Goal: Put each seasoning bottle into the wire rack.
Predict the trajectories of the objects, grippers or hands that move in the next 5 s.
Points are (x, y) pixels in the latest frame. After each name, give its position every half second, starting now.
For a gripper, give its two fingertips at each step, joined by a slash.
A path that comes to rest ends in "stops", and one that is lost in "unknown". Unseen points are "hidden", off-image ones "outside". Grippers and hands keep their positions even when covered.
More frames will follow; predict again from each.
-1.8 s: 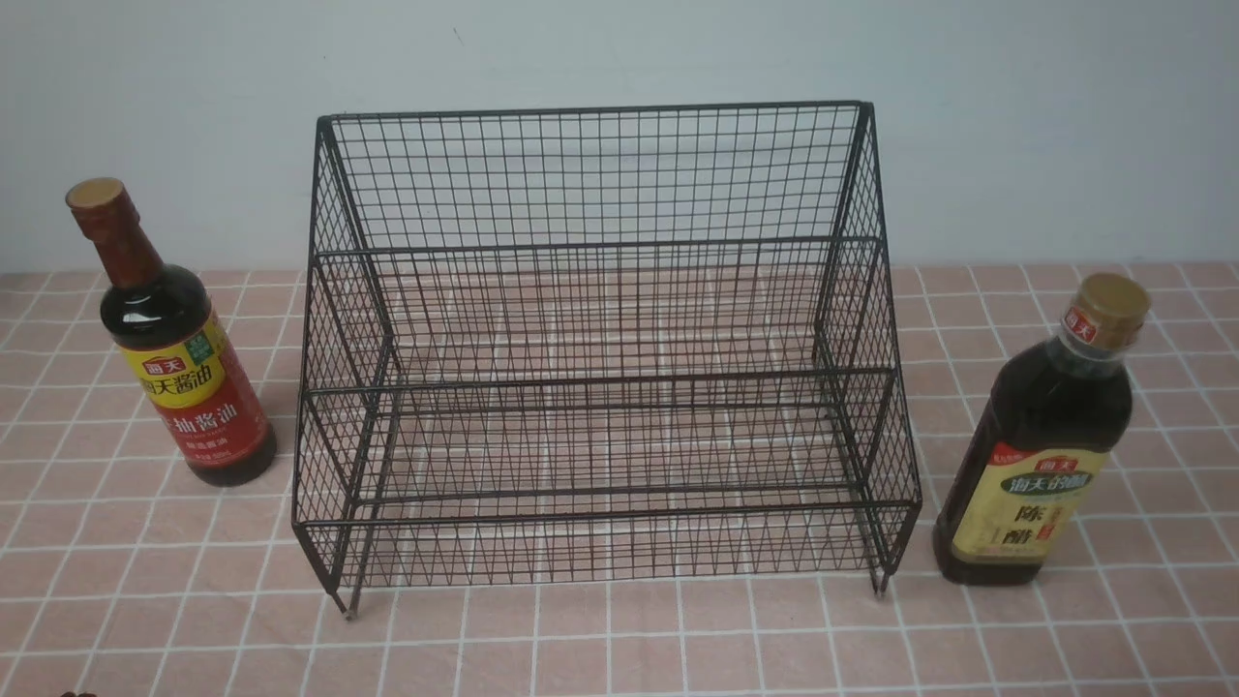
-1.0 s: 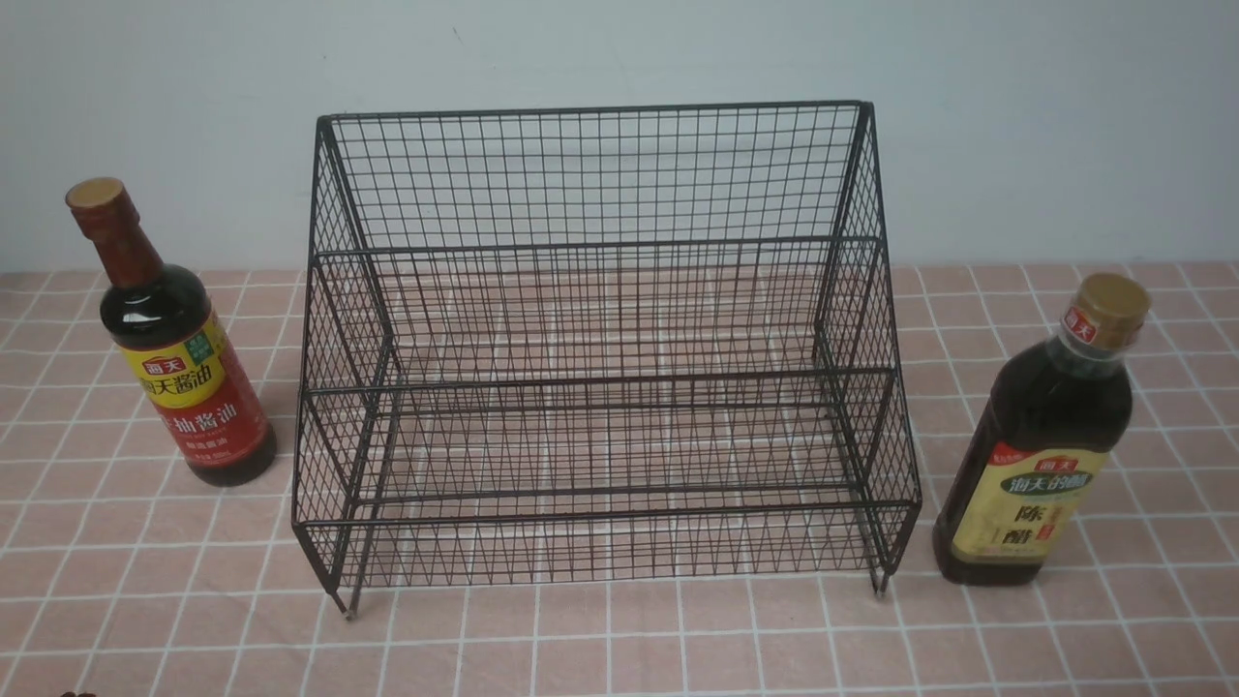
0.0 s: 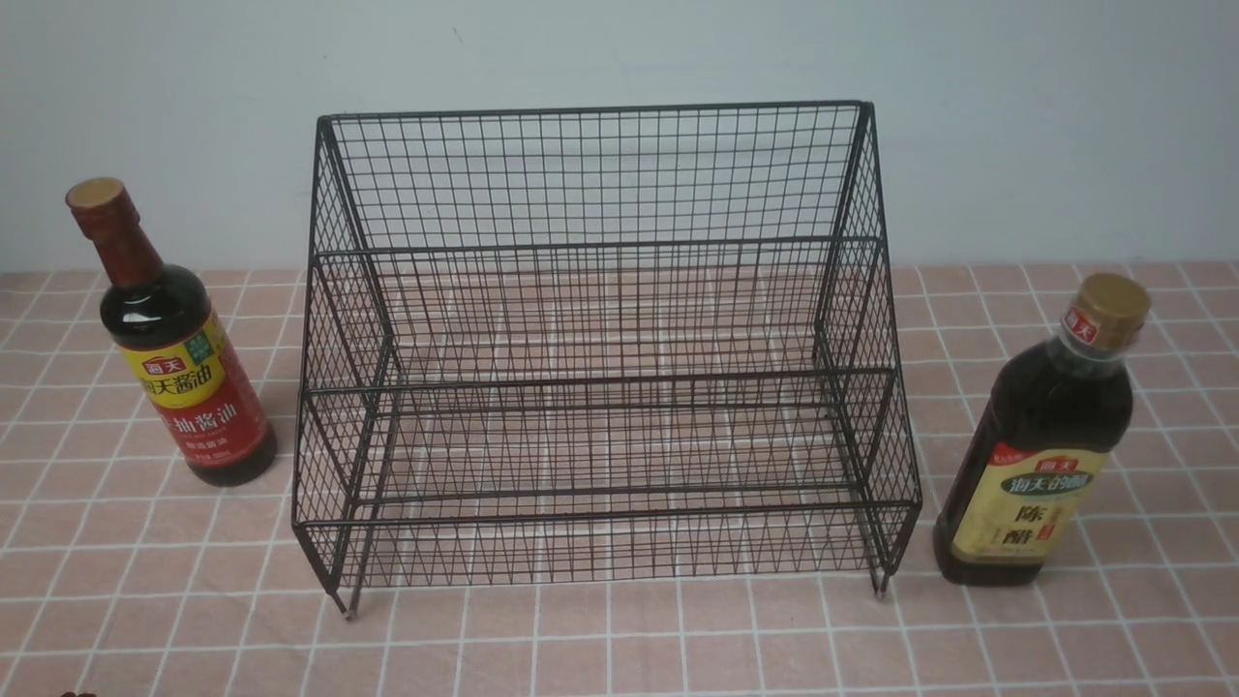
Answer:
vinegar bottle with yellow label: (1038, 443) (1038, 443) (1038, 443) (1038, 443) (1040, 443) (1042, 443) (921, 270) (788, 141) (772, 238) (793, 325) (786, 325)
robot's right gripper: outside outside outside (1126, 214)/(1212, 215) (1023, 284)/(1110, 275) (1027, 325)/(1082, 315) outside outside (726, 84)/(778, 68) (746, 200)/(796, 190) (773, 123)/(875, 112)

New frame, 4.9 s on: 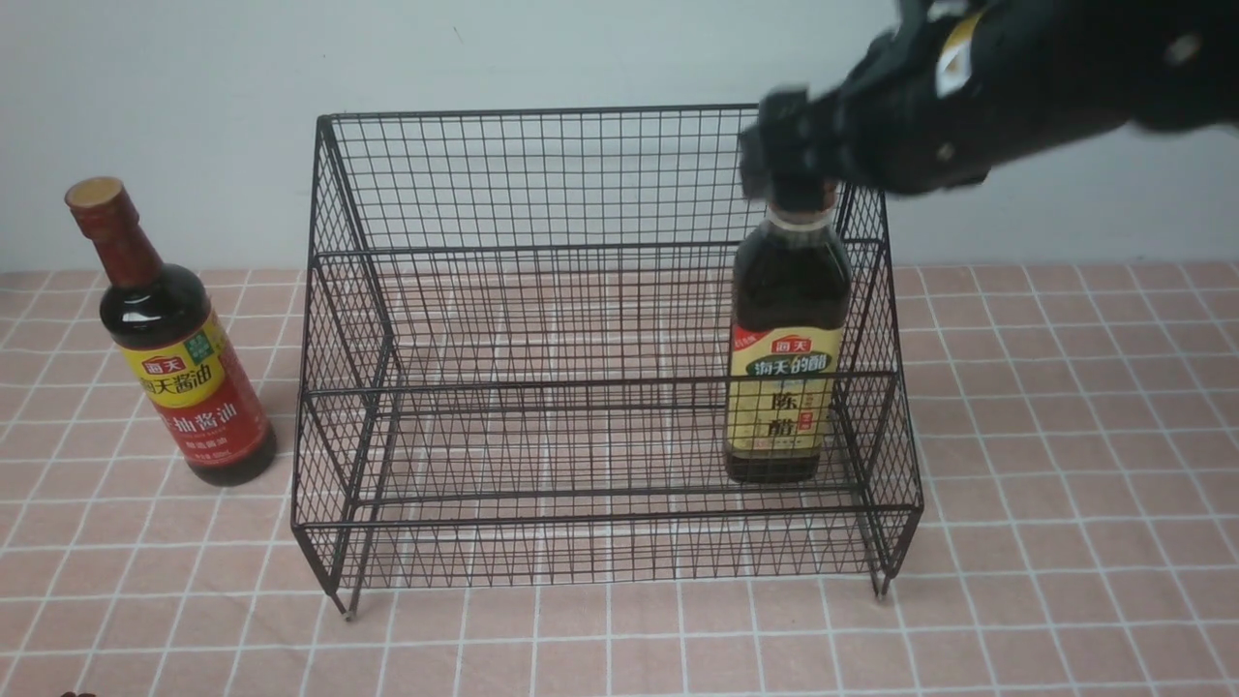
robot's right gripper: (751, 177)/(846, 166) outside outside outside outside outside outside stops

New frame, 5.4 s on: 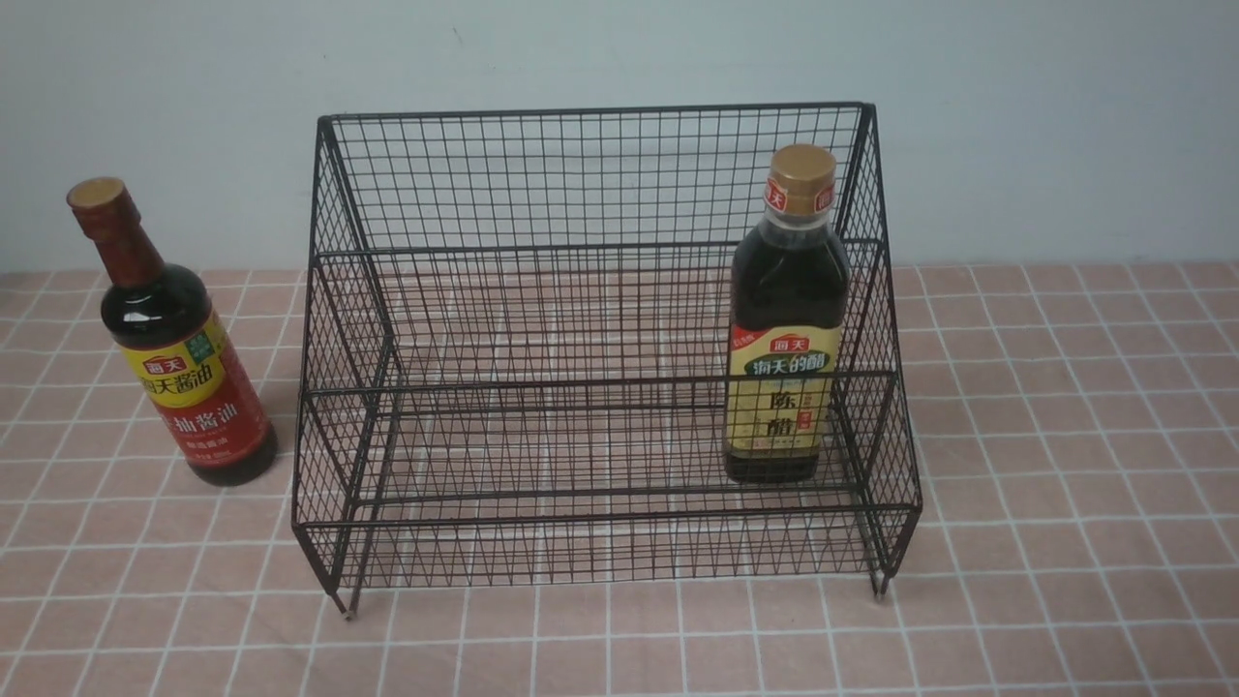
soy sauce bottle with red label: (178, 348) (178, 348) (178, 348) (178, 348) (168, 336) (116, 271) (148, 87) (364, 15) (457, 160) (491, 246) (493, 254)
robot's left gripper: outside (33, 80)/(34, 80) outside (16, 179)/(134, 163) (73, 221)/(166, 210) (34, 109)/(88, 105) outside outside outside (498, 110)/(536, 122) (497, 109)/(542, 123)

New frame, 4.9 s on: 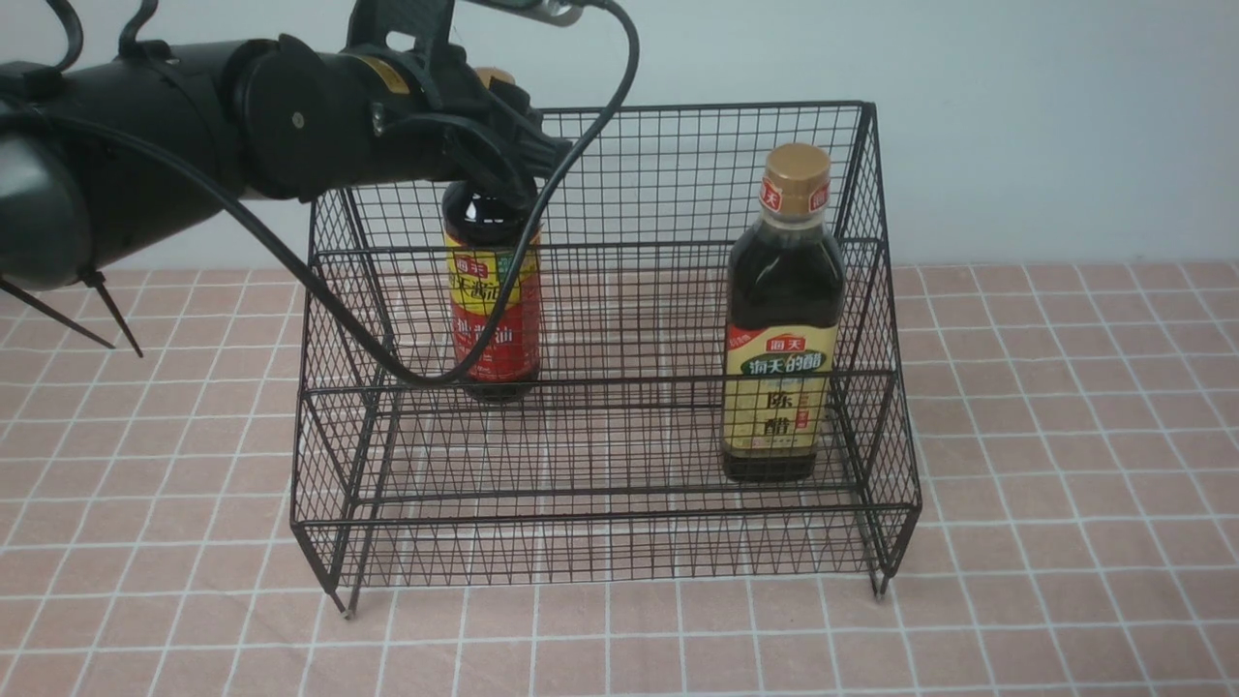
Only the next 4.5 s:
robot's left gripper: (501, 114)/(538, 126) (473, 47)/(540, 67) outside (90, 326)/(90, 326) outside (34, 648)/(34, 648) outside stops

